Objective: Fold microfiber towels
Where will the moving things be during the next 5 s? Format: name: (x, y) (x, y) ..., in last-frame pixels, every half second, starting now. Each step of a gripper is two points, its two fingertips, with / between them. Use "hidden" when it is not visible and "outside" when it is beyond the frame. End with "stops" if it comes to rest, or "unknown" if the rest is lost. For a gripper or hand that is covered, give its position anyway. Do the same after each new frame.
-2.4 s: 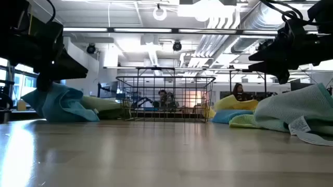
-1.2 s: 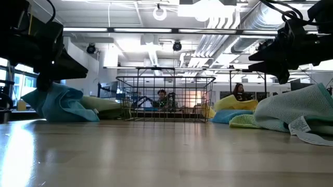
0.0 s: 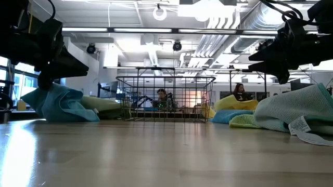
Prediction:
blue microfiber towel: (59, 104) (55, 106) (52, 106) stops
robot's left gripper: (87, 73)/(88, 70) (88, 70)/(90, 65) (91, 62)/(92, 57) (93, 19)/(91, 12) (93, 21)/(92, 14) outside (114, 1)/outside (114, 32)/(118, 29) (72, 66)/(77, 67) (68, 79)/(73, 83) (58, 80)/(65, 87)

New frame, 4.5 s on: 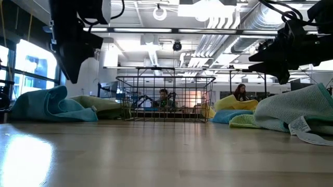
blue microfiber towel: (52, 106) (52, 106) (50, 105) (62, 94) (82, 76) (103, 58) (179, 35) (187, 40) (188, 43) (184, 51) (179, 60)
robot's left gripper: (68, 79)/(73, 83) (58, 80)/(65, 87) (44, 82)/(49, 89) (54, 83)/(54, 84) (98, 32)/(98, 32) outside outside outside outside outside outside
robot's right gripper: (248, 61)/(248, 69) (248, 61)/(248, 69) (248, 61)/(248, 69) (248, 61)/(248, 69) (248, 61)/(248, 69) (248, 61)/(248, 69) (248, 61)/(248, 69) (248, 63)/(248, 70) (246, 59)/(248, 69) (248, 28)/(246, 41) outside/(232, 3)

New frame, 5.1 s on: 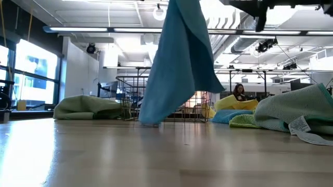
blue microfiber towel: (178, 61) (182, 64) (180, 66) (181, 66) (183, 64) (185, 65) (179, 69) (173, 74) (171, 80) (186, 98) (187, 105)
robot's left gripper: outside outside outside outside outside outside outside outside (166, 12)/(165, 7) (164, 14)/(164, 11) (150, 19)/(148, 9)
robot's right gripper: outside/(226, 1) (219, 14)/(218, 25) (215, 46)/(217, 48) (213, 69)/(217, 68) (212, 86)/(218, 84) (207, 79)/(214, 79) (207, 84)/(208, 84) (199, 85)/(200, 85) (210, 71)/(210, 71) (233, 57)/(233, 57) (227, 53)/(227, 53)

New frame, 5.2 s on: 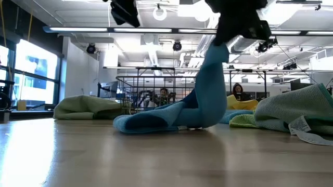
blue microfiber towel: (185, 105) (187, 99) (190, 92) (191, 87) (191, 86) (191, 85) (193, 83) (196, 80) (199, 78) (192, 75) (185, 72)
robot's left gripper: (137, 25)/(134, 15) outside outside outside outside outside outside (204, 29)/(209, 24) (175, 55)/(177, 54) (168, 55)/(168, 55) (149, 4)/(149, 4)
robot's right gripper: (215, 45)/(215, 45) (199, 16)/(199, 16) outside outside outside outside outside outside outside outside outside

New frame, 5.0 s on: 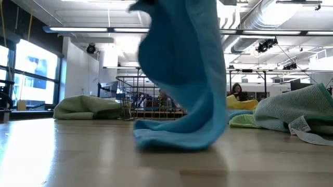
blue microfiber towel: (185, 72) (163, 61) (151, 53) (161, 54) (170, 56) (168, 55) (158, 55) (153, 58) (148, 62) (137, 64) (140, 66)
robot's left gripper: (149, 4)/(149, 4) outside outside outside outside outside outside outside outside outside outside

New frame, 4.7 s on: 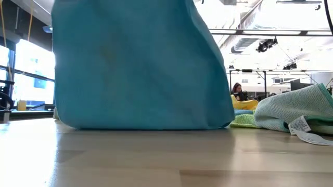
blue microfiber towel: (139, 65) (141, 66) (142, 63) (140, 59) (137, 55) (137, 54) (142, 54) (139, 56) (131, 65) (127, 78) (133, 94)
robot's left gripper: outside outside outside outside outside outside outside outside outside (0, 13)/outside (46, 55)/(46, 55)
robot's right gripper: outside (192, 0)/(192, 0) (190, 9)/(190, 9) outside outside outside outside outside outside outside (210, 44)/(210, 44)

